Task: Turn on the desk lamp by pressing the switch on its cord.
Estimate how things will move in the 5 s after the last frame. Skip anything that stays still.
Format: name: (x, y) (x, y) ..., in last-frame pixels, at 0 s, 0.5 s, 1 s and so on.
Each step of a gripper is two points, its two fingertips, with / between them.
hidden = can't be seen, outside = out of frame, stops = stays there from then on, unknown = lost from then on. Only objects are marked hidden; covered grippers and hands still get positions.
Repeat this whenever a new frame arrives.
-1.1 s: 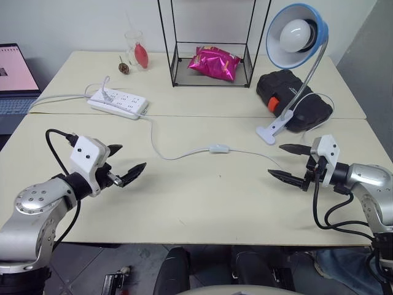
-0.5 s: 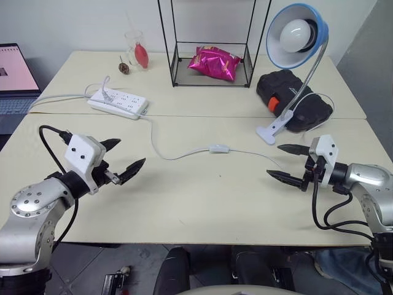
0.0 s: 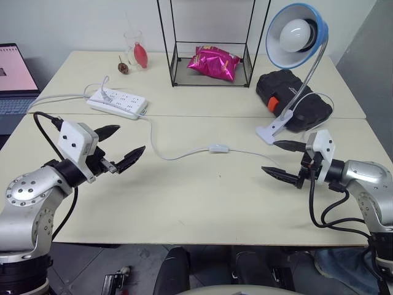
white inline cord switch: (219, 149) (220, 149) (219, 149) (219, 148) (219, 149) (221, 154) (221, 143) (221, 133) stops
left gripper: (120, 126)/(146, 146) (158, 126)/(175, 147) (193, 135)/(204, 154) (210, 140)/(220, 155) (214, 144)/(222, 157) (216, 149)/(221, 157) (217, 140)/(222, 148) (218, 131)/(223, 139) (218, 131)/(223, 139) (219, 133)/(223, 143) (219, 133)/(224, 143)
right gripper: (273, 143)/(261, 167) (265, 143)/(251, 165) (256, 148)/(240, 171) (255, 156)/(238, 178) (257, 159)/(239, 181) (258, 160)/(239, 181) (246, 155)/(235, 169) (234, 151)/(230, 157) (225, 136)/(227, 142) (219, 132)/(223, 140) (220, 130)/(223, 139)

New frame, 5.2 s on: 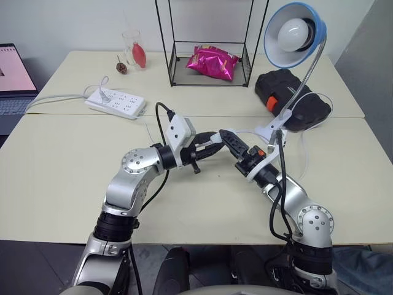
white inline cord switch: (223, 136) (223, 135) (223, 135) (223, 135) (223, 135) (223, 135) (223, 135) (223, 135) (218, 136) (221, 147) (222, 151)
left gripper: (219, 133)/(225, 143) (219, 134)/(224, 143) (219, 134)/(224, 143) (219, 133)/(224, 143) (219, 133)/(225, 143) (219, 134)/(224, 144) (219, 134)/(225, 144) (219, 134)/(225, 144) (215, 134)/(220, 143) (217, 144)/(223, 153) (216, 146)/(225, 160)
right gripper: (220, 130)/(223, 138) (218, 135)/(221, 141) (217, 134)/(221, 140) (218, 133)/(222, 139) (220, 132)/(223, 138) (220, 133)/(222, 138) (221, 133)/(223, 139) (223, 136)/(225, 142) (231, 156)/(231, 161) (244, 155)/(232, 172) (252, 151)/(235, 173)

